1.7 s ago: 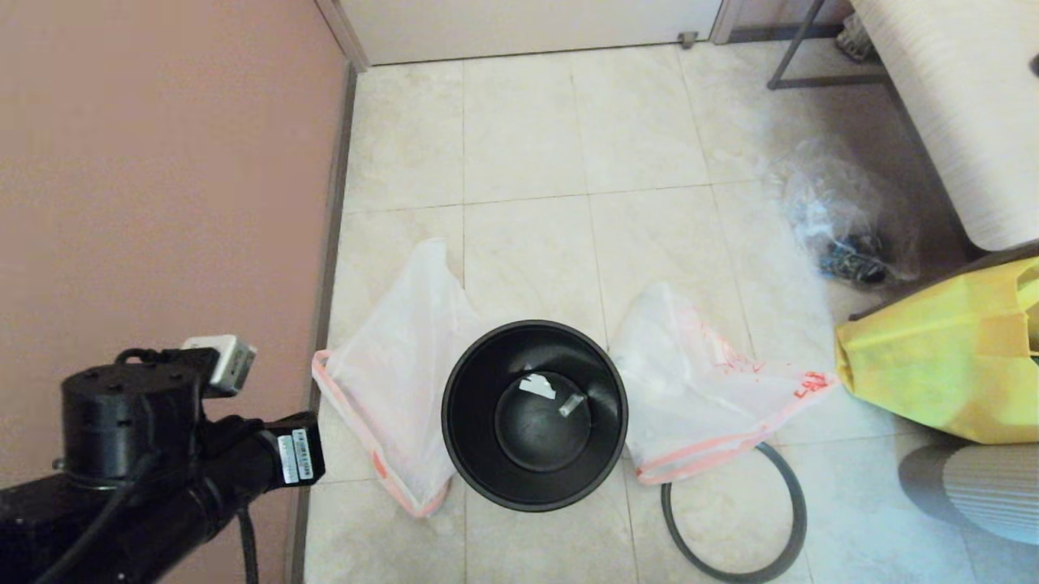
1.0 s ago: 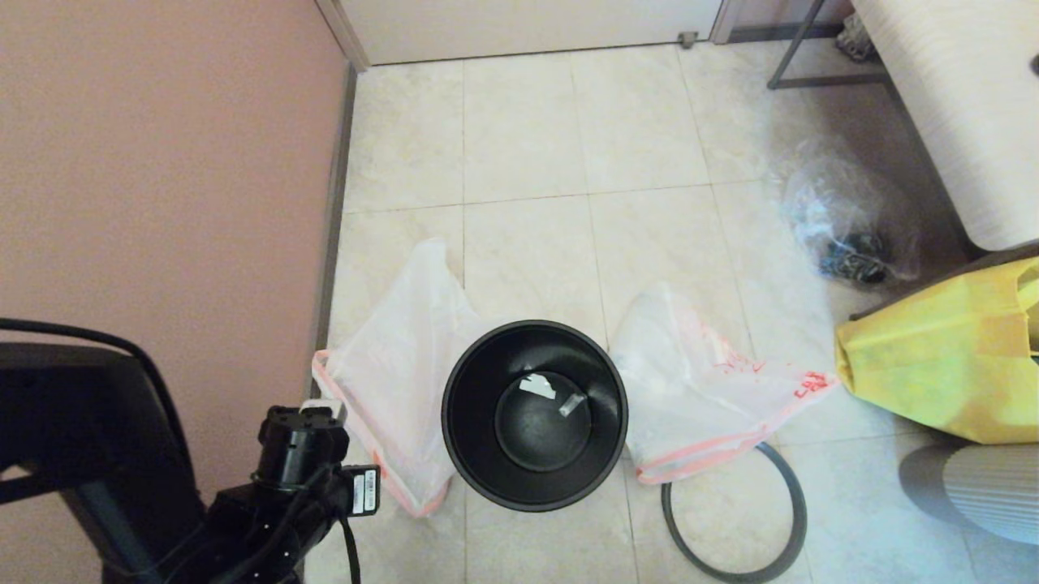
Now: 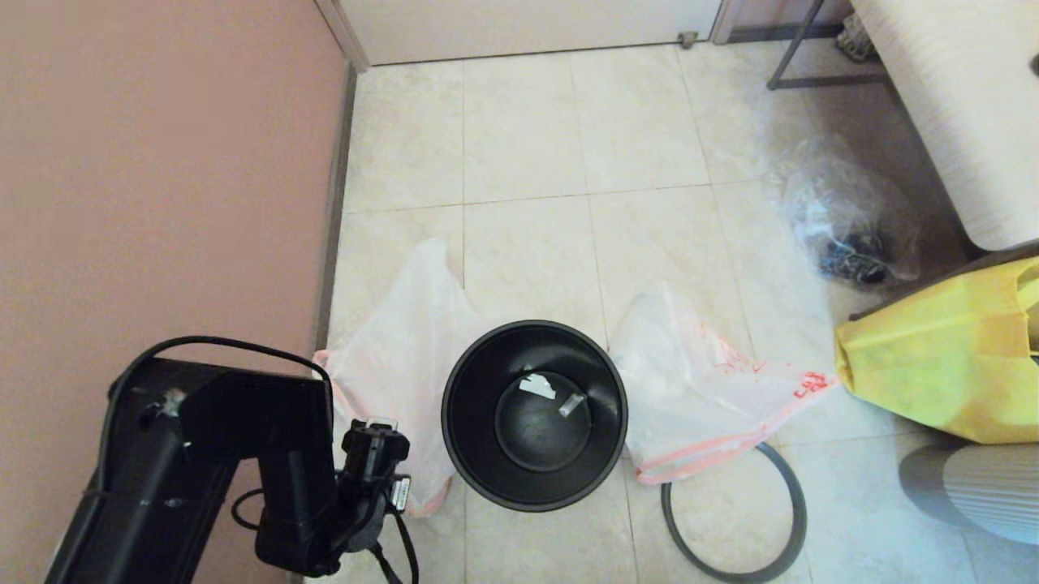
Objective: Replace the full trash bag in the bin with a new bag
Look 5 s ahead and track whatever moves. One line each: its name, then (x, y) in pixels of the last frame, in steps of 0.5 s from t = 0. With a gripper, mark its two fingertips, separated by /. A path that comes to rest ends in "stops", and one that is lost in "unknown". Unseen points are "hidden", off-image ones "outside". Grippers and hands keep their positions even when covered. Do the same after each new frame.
white plastic bag with red trim: (401, 376) (401, 376) (401, 376) (401, 376) (401, 376) (394, 392) (367, 450) (352, 465) (324, 428) (296, 392) (300, 391)
robot's left gripper: (352, 477)/(396, 481) (343, 451)/(396, 453) (345, 453)/(399, 456) (361, 462)/(387, 464) (371, 466)/(372, 466) (341, 478)/(342, 478) (273, 529)/(275, 529) (276, 478)/(278, 478) (258, 363)/(260, 364) (210, 340)/(212, 340) (207, 383)/(208, 384)

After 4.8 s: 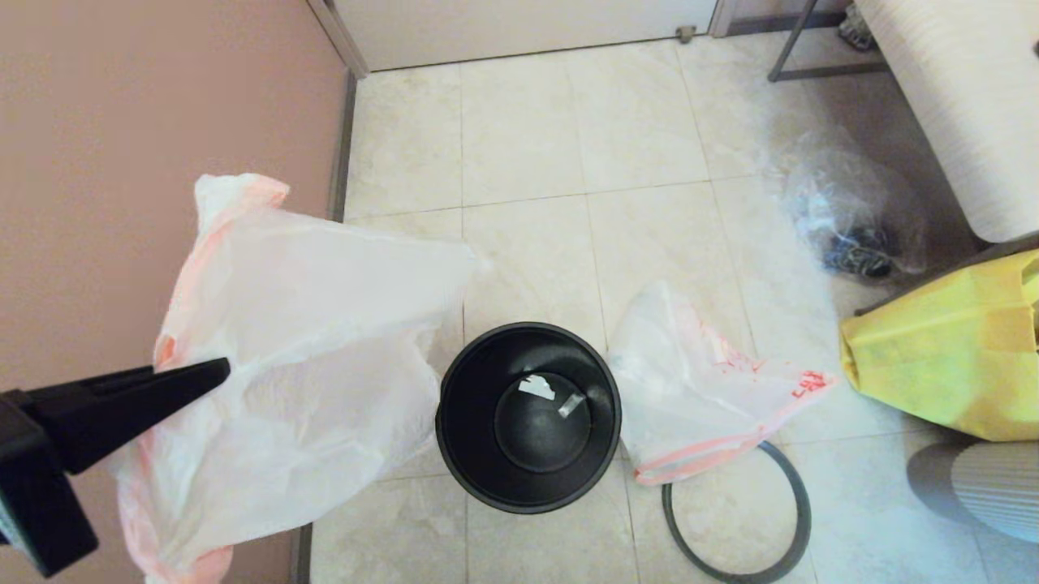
white plastic bag with red trim: (279, 370) (330, 422) (382, 475) (424, 524) (409, 503) (369, 439) (362, 374) (372, 314) (373, 255) (352, 222) (369, 224)
robot's left gripper: (201, 366)/(202, 367) (269, 450)/(271, 451) (324, 526)/(326, 527) (393, 483)/(395, 483) (398, 426)/(399, 427) (385, 344)/(387, 345) (416, 250)/(418, 251) (426, 173)/(428, 173) (452, 59)/(455, 59) outside outside

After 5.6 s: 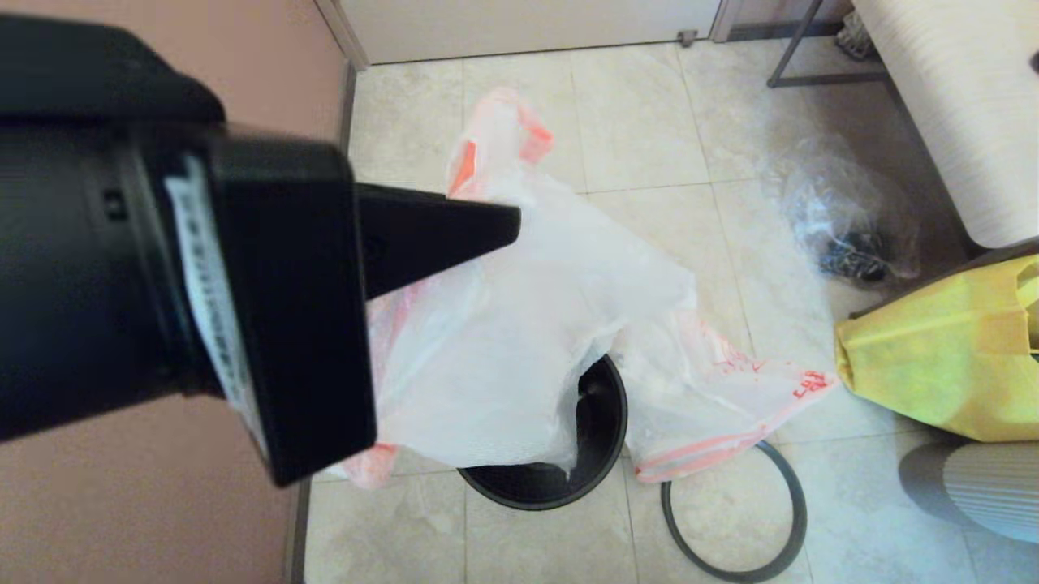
white plastic bag with red trim: (497, 308) (458, 289) (417, 362) (439, 378) (432, 422) (401, 446) (403, 453) (413, 456) (421, 459) (413, 459) (430, 459)
robot's left gripper: (504, 208)/(508, 209) (387, 150)/(389, 150) (322, 314)/(324, 316) (348, 382)/(350, 385) (302, 509)/(303, 513) outside outside outside outside outside (440, 539)/(441, 541)
robot's right gripper: outside outside outside outside outside outside (816, 276)/(818, 276) (642, 190)/(643, 191) (541, 223)/(542, 223) (492, 328)/(493, 328) (526, 413)/(527, 413)

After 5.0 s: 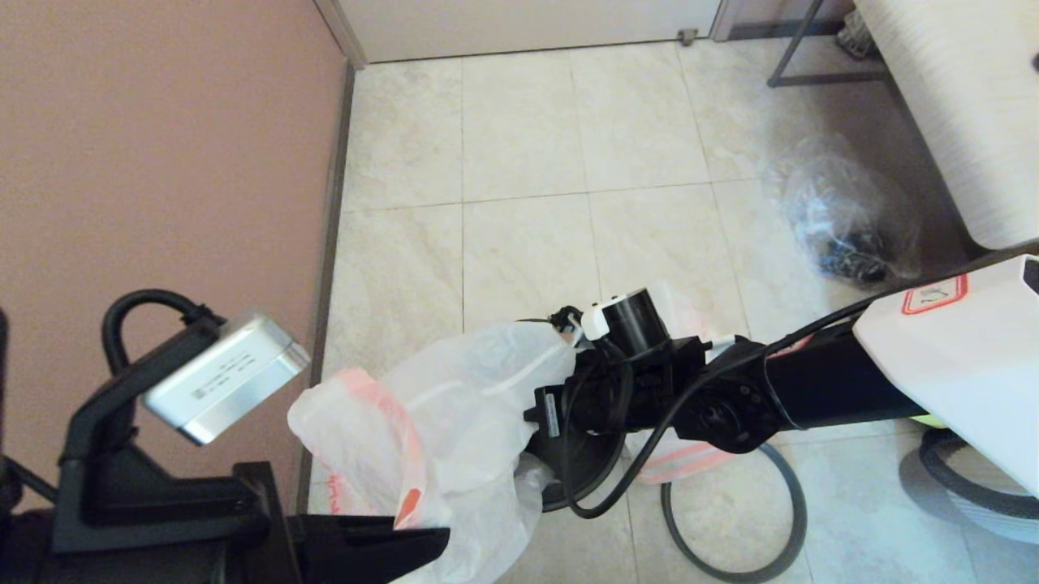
white plastic bag with red trim: (430, 459) (450, 453) (451, 445) (472, 446) (479, 448) (478, 450) (473, 451) (474, 451) (481, 442) stops
robot's left gripper: (440, 539)/(441, 541) (476, 513)/(477, 514) (521, 470)/(523, 471) (551, 448)/(553, 449) (577, 459)/(579, 460) (580, 443)/(582, 444) (585, 414)/(587, 414) (591, 411)/(593, 411) (585, 361)/(627, 368) (594, 325)/(682, 337) (589, 336)/(710, 366)
robot's right gripper: (526, 413)/(527, 413) (540, 422)/(541, 422) (540, 395)/(541, 395) (584, 433)/(585, 432) (598, 416)/(599, 415) (638, 432)/(640, 432) (694, 408)/(695, 407) (721, 401)/(722, 401) (732, 383)/(733, 382) (753, 368)/(755, 367) (766, 336)/(768, 335)

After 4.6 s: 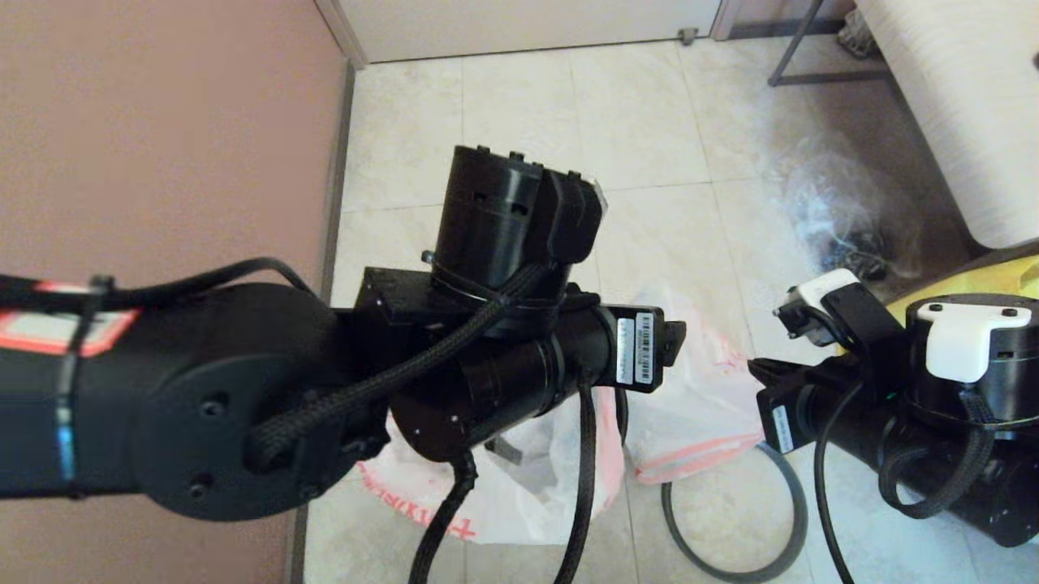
white plastic bag with red trim: (490, 427) (483, 437) (477, 444) (477, 443) (477, 443) (477, 443) (477, 443) (475, 441) (473, 425) (472, 399) (484, 373)
robot's left gripper: (591, 318)/(686, 331) (580, 351)/(697, 382) (539, 412)/(668, 455) (426, 414)/(486, 422) (357, 479)/(359, 479) (358, 533)/(360, 533) (358, 539)/(360, 539) (357, 537)/(359, 537) (357, 538)/(359, 537) (398, 525)/(400, 524) (414, 501)/(445, 492)
robot's right gripper: (756, 360)/(758, 360) (769, 338)/(771, 337) (772, 342)/(774, 341) (746, 309)/(747, 309) (682, 321)/(691, 319) (604, 345)/(667, 322) (565, 396)/(648, 354) (549, 459)/(635, 402) (537, 454)/(583, 424) (545, 351)/(547, 350) (554, 315)/(556, 315)

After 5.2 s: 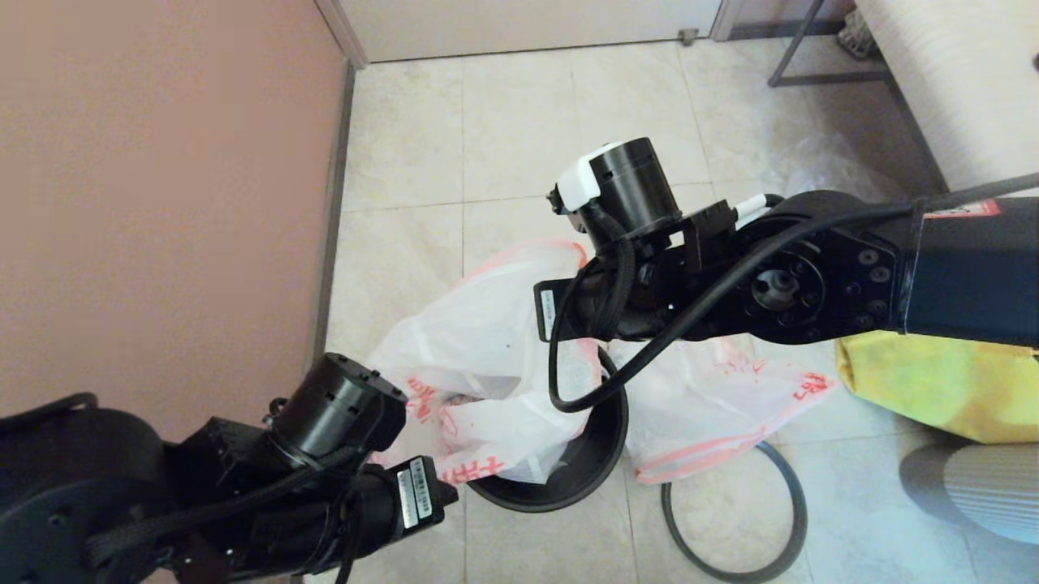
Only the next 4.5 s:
white plastic bag with red trim: (487, 365) (485, 362) (484, 362) (501, 372) (517, 382) (535, 410) (547, 432) (550, 441) (553, 448) (555, 454)
robot's left gripper: (403, 515)/(453, 495) (383, 502)/(450, 460) (376, 499)/(448, 447) (407, 486)/(445, 459) (423, 436)/(424, 436) (420, 442)/(421, 441) (425, 482)/(426, 482) (429, 492)/(430, 492) (421, 515)/(423, 514) (436, 522)/(437, 521)
robot's right gripper: (560, 305)/(562, 304) (562, 300)/(564, 300) (564, 300)/(566, 300) (568, 291)/(570, 291) (600, 352)/(602, 352) (631, 417)/(632, 416) (655, 449)/(657, 448) (670, 459)/(672, 458) (681, 471)/(683, 471) (682, 504)/(683, 503)

